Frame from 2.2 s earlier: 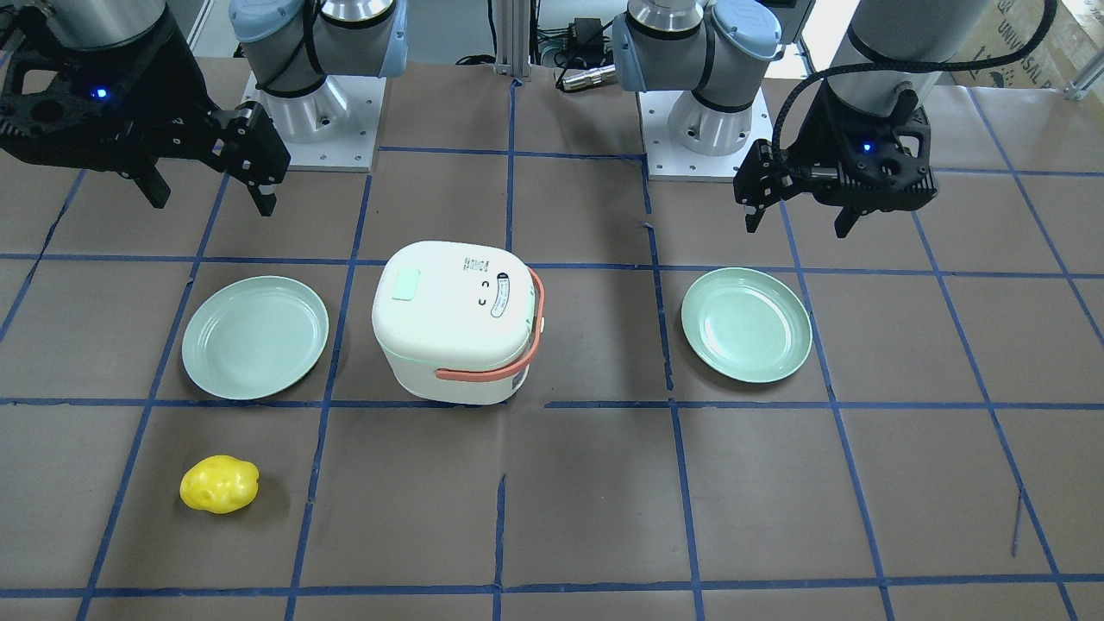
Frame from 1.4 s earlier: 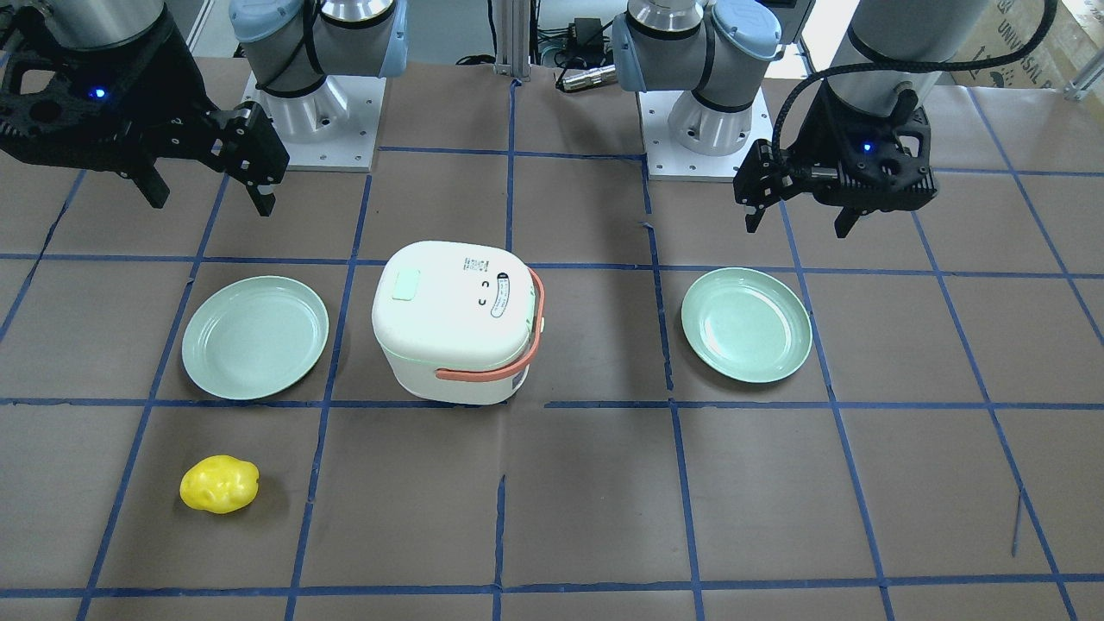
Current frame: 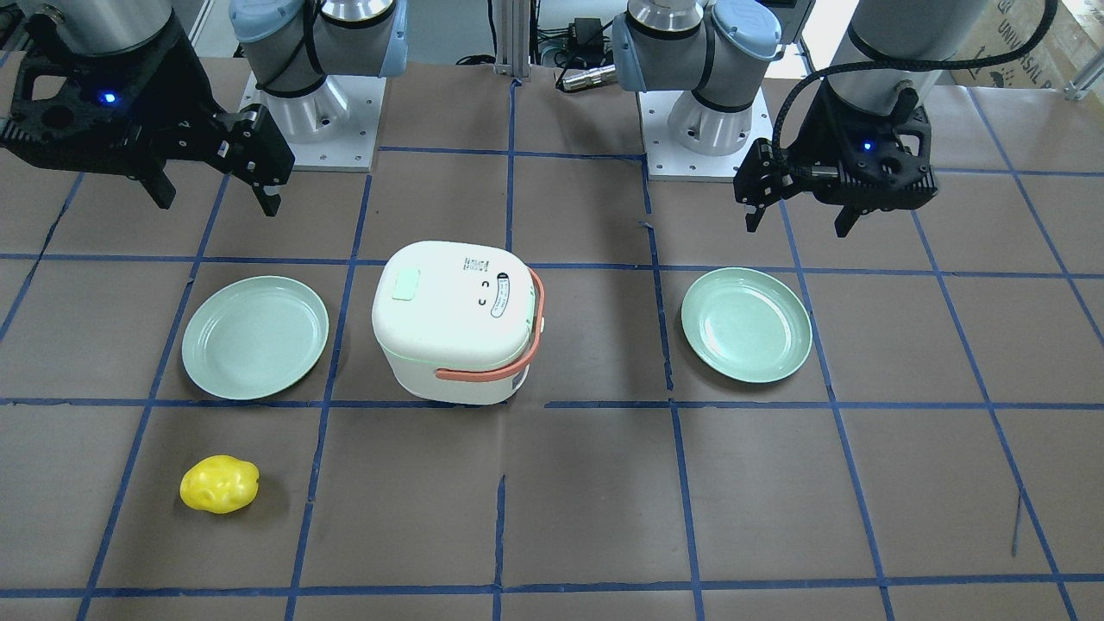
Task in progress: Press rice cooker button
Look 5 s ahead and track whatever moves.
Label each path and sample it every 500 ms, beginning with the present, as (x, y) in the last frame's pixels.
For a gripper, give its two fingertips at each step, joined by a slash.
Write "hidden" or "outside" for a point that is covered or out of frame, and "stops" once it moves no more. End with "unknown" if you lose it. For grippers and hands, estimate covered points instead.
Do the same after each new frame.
robot's right gripper: (315, 188)/(230, 176) (333, 186)/(249, 179) (360, 188)/(282, 183) (391, 188)/(344, 186) (396, 198)/(396, 198) (416, 221)/(416, 221) (420, 244)/(420, 244) (426, 255)/(426, 255) (431, 268)/(430, 268) stops

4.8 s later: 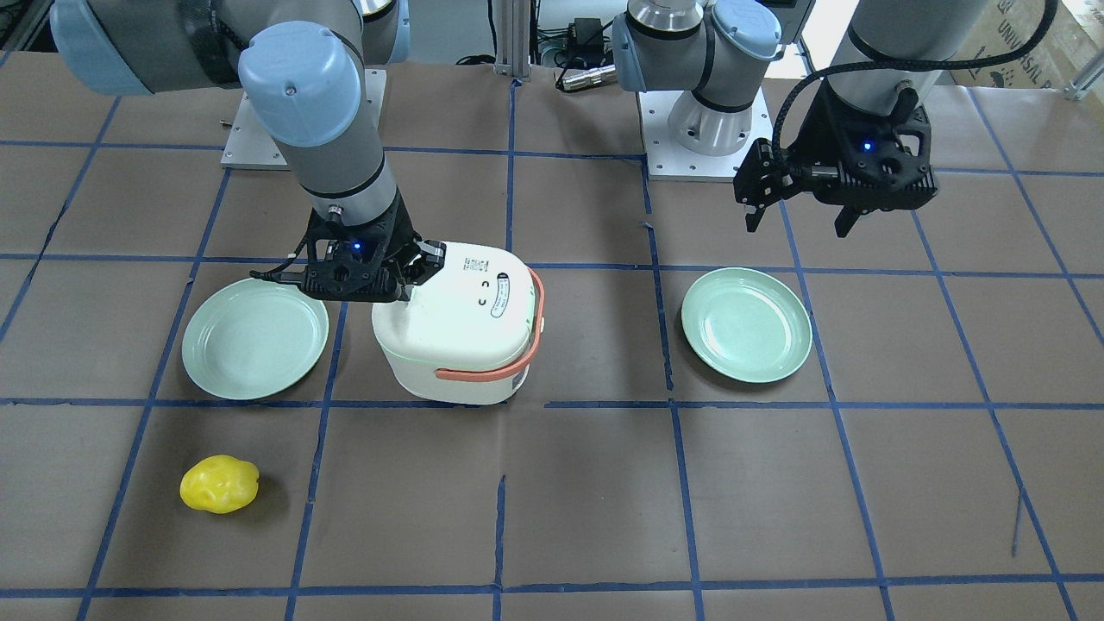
robot's right gripper: (430, 271)/(429, 271) (430, 270)/(429, 270) (431, 269)/(431, 269) (420, 253)/(418, 253) (344, 242)/(332, 241) (319, 207)/(257, 203) (329, 194)/(245, 189) stops

